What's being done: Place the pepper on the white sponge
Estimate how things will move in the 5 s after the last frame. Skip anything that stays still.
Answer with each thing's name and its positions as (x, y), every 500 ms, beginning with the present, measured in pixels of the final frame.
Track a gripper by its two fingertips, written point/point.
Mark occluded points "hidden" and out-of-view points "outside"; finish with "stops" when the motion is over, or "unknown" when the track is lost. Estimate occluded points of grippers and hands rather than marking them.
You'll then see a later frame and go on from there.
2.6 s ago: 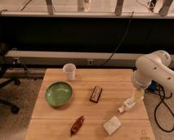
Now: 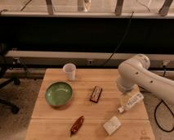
robot gripper: (119, 96)/(124, 105) (114, 96)/(120, 106) (109, 96)/(117, 107) (103, 96)/(113, 108) (98, 96)/(109, 109) (94, 97)/(106, 110) (92, 97)/(105, 112) (91, 98)/(103, 113) (89, 99)/(102, 114) (88, 100)/(100, 115) (86, 101)/(99, 116)

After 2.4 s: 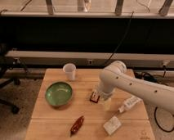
robot gripper: (94, 96)/(106, 110) (92, 97)/(105, 111) (91, 98)/(103, 113) (90, 99)/(102, 114) (88, 100)/(100, 115) (87, 101)/(99, 116) (85, 102)/(98, 117) (84, 103)/(96, 119) (82, 104)/(95, 120) (80, 107)/(93, 122) (77, 115)/(91, 126)

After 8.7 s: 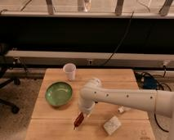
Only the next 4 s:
dark red pepper: (79, 119) (92, 119) (102, 120) (107, 121) (108, 122) (110, 122) (110, 121) (111, 123) (114, 126)
white sponge: (112, 125) (112, 125) (112, 125) (112, 125) (112, 125) (112, 125) (113, 125) (115, 127) (119, 130)
robot gripper: (79, 115)/(85, 118) (92, 114)/(98, 118) (103, 114)/(109, 119) (108, 116)/(114, 122) (110, 116)/(115, 123) (111, 117)/(116, 123) (111, 116)/(117, 123) (109, 114)/(120, 124) (108, 111)/(123, 126)

